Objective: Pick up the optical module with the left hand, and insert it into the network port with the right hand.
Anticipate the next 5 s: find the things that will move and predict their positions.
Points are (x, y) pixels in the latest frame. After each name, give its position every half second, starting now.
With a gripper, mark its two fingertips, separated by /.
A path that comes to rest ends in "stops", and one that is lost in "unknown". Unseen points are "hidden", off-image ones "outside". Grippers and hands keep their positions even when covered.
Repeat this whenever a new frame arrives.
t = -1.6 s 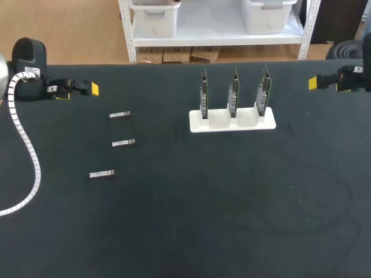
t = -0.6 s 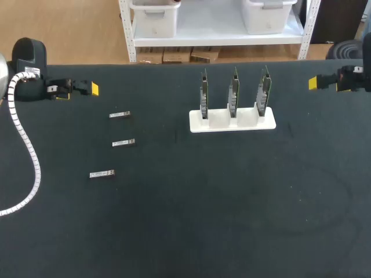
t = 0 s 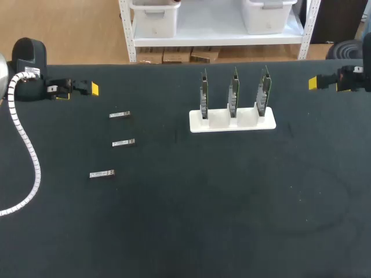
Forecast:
robot's left gripper: (68, 95)/(95, 92) (68, 95)/(95, 92) (71, 76)/(96, 86) (78, 71)/(98, 91) (84, 65)/(99, 92) (93, 70)/(97, 102) (99, 74)/(101, 104) (101, 86)/(105, 114) (106, 89)/(107, 117) (106, 99)/(109, 125) (111, 101)/(114, 127)

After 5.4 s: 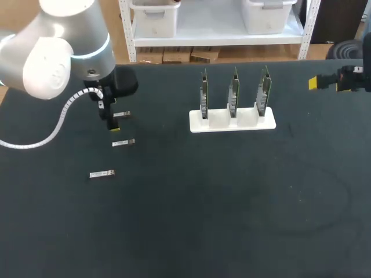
silver optical module: (119, 115) (119, 115) (119, 115) (119, 115) (119, 115) (119, 115) (119, 115) (119, 115) (124, 109) (129, 85) (132, 62)
robot's left gripper: (112, 103)/(115, 128) (109, 101)/(112, 125) (109, 106)/(111, 129) (111, 107)/(113, 130) (113, 109)/(115, 131) (113, 109)/(115, 131) (113, 110)/(115, 132) (114, 115)/(115, 128) (115, 118)/(115, 121) (128, 85)/(129, 88) (121, 73)/(123, 76)

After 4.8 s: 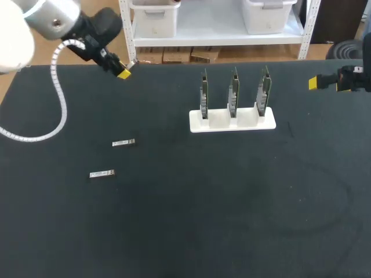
silver optical module: (129, 67) (136, 54) (144, 44) (153, 46) (169, 51) (186, 56) (189, 57) (195, 56) (206, 52) (209, 56) (210, 55)
robot's left gripper: (124, 72)/(126, 75) (128, 60)/(130, 62) (139, 51)/(141, 54) (156, 52)/(157, 55) (176, 60)/(176, 62) (186, 64)/(187, 68) (182, 63)/(183, 67) (197, 64)/(198, 68) (205, 57)/(206, 61) (209, 62)/(210, 65) (211, 60)/(212, 63)

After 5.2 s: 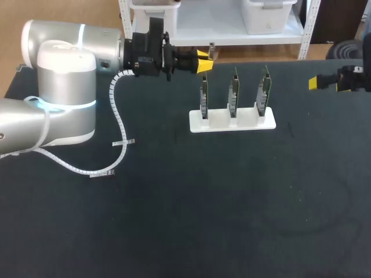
robot's right gripper: (312, 86)/(337, 88) (312, 86)/(337, 88) (312, 86)/(337, 88) (312, 86)/(337, 88) (312, 86)/(337, 88) (312, 86)/(337, 88) (313, 68)/(337, 61) (287, 64)/(304, 55) (287, 57)/(297, 46) (250, 55)/(255, 42) (241, 63)/(238, 47)

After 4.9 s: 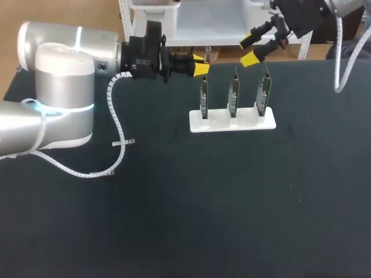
robot's left gripper: (207, 64)/(207, 67) (207, 64)/(207, 67) (207, 64)/(207, 67) (207, 64)/(207, 67) (207, 64)/(207, 67) (207, 64)/(207, 67) (207, 64)/(207, 67) (207, 64)/(207, 67) (206, 64)/(207, 67) (206, 60)/(209, 72) (202, 55)/(207, 77)
robot's right gripper: (242, 62)/(241, 47) (232, 60)/(228, 44) (226, 63)/(220, 45) (218, 57)/(211, 40) (216, 59)/(208, 44) (214, 58)/(206, 43) (210, 58)/(201, 44) (205, 56)/(199, 44) (204, 51)/(203, 49) (206, 50)/(205, 48) (208, 50)/(207, 48)

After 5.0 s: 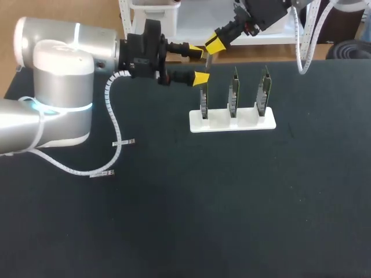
silver optical module: (210, 57) (212, 57) (213, 57) (213, 57) (213, 58) (213, 59) (213, 62) (210, 62) (207, 63) (206, 65) (207, 67)
robot's left gripper: (201, 54)/(207, 76) (187, 53)/(193, 76) (184, 61)/(190, 85) (187, 65)/(192, 88) (190, 67)/(194, 91) stops
robot's right gripper: (208, 50)/(207, 48) (211, 50)/(210, 48) (211, 49)/(210, 47) (211, 50)/(210, 47) (211, 50)/(210, 48) (211, 51)/(210, 49) (211, 55)/(210, 53) (208, 57)/(207, 55) (202, 56)/(201, 54) (201, 59)/(200, 56) (204, 61)/(204, 58)

